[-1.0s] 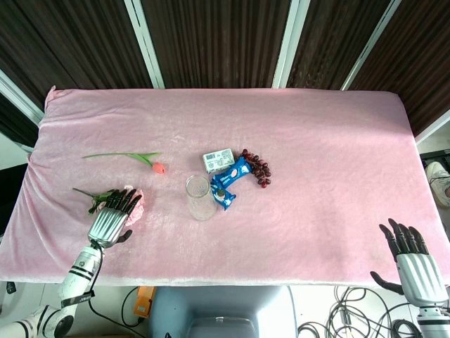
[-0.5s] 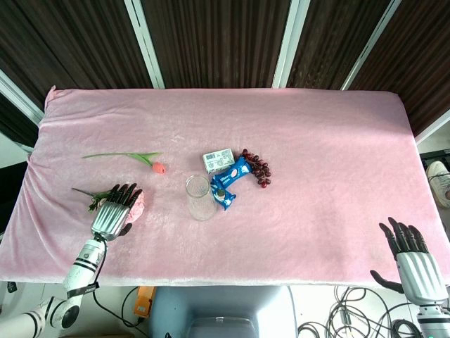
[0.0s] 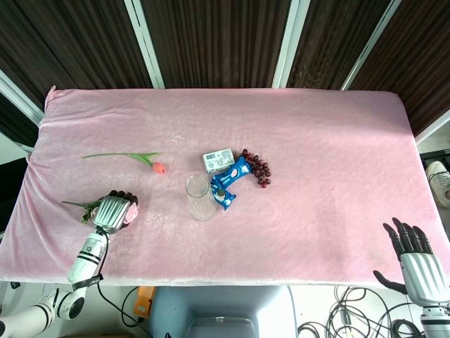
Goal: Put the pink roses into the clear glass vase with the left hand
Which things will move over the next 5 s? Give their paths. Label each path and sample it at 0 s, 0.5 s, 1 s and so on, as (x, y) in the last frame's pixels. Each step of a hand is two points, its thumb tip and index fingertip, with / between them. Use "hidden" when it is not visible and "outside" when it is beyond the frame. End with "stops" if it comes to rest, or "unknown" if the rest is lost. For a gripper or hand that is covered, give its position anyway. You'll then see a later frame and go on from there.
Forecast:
pink rose bouquet: (111, 211) (110, 210) (118, 210) (129, 173) (160, 150) (172, 157) (184, 166) (199, 173) (205, 173) stops
left robot hand: (129, 221)/(136, 201) (123, 215)/(131, 198) (125, 194)/(129, 190) (130, 146)/(136, 140) (163, 122)/(167, 117) (176, 129)/(179, 125) (188, 142)/(191, 139) (205, 154)/(206, 150) (218, 171)/(205, 127) (204, 181)/(189, 124) (129, 210)/(128, 165)
right robot hand: (374, 271)/(384, 224) (372, 273)/(381, 225) (369, 276)/(377, 228) (369, 278)/(376, 230) (370, 279)/(377, 231) (375, 279)/(384, 230) (378, 276)/(388, 227) (382, 275)/(393, 226) (382, 277)/(393, 227) (381, 279)/(392, 229) (377, 277)/(387, 228)

